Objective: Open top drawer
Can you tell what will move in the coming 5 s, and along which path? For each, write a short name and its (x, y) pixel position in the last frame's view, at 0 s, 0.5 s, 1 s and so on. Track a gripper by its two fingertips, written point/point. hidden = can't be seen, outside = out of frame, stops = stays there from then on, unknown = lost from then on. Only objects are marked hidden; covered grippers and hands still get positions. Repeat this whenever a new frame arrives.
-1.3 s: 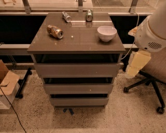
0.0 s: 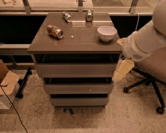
robot gripper with yellow fingers: (117, 42)/(115, 80) (112, 46)/(108, 83) (107, 51)/(104, 84) (105, 55)/(101, 84) (104, 55)/(100, 84) (104, 56)/(98, 82) (102, 58)/(96, 82) (99, 60)/(94, 81) (99, 62)/(94, 79) (99, 63)/(94, 79) (99, 62)/(94, 82)

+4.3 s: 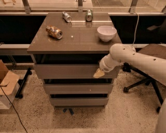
robot gripper with yellow fingers: (98, 63)/(94, 77) (99, 62)/(94, 82) (98, 61)/(94, 83) (97, 65)/(95, 80) (97, 68)/(95, 75) (97, 68)/(95, 75) (97, 69)/(95, 74) (97, 69)/(95, 76) (97, 68)/(95, 77) stops

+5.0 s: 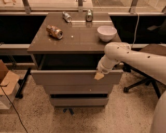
grey top drawer: (77, 70) (77, 70) (77, 70) (77, 70) (77, 71) (77, 72) (77, 73) (77, 73) (77, 74) (77, 75) (77, 76)
robot gripper with yellow fingers: (97, 69)/(95, 78) (98, 67)/(96, 84) (100, 65)/(97, 89) (101, 67)/(98, 91) (102, 71)/(98, 89) (101, 73)/(100, 83) (101, 76)/(100, 84) (100, 76)/(100, 86) (100, 77)/(99, 90) (102, 77)/(101, 101) (105, 78)/(103, 107)

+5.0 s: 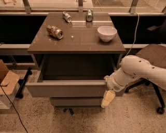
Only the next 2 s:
grey top drawer: (77, 76) (76, 76) (76, 78) (76, 79) (76, 81)
robot gripper with yellow fingers: (105, 78)/(103, 107) (104, 80)/(102, 100) (104, 84)/(102, 94) (104, 87)/(103, 97) (104, 89)/(103, 100)

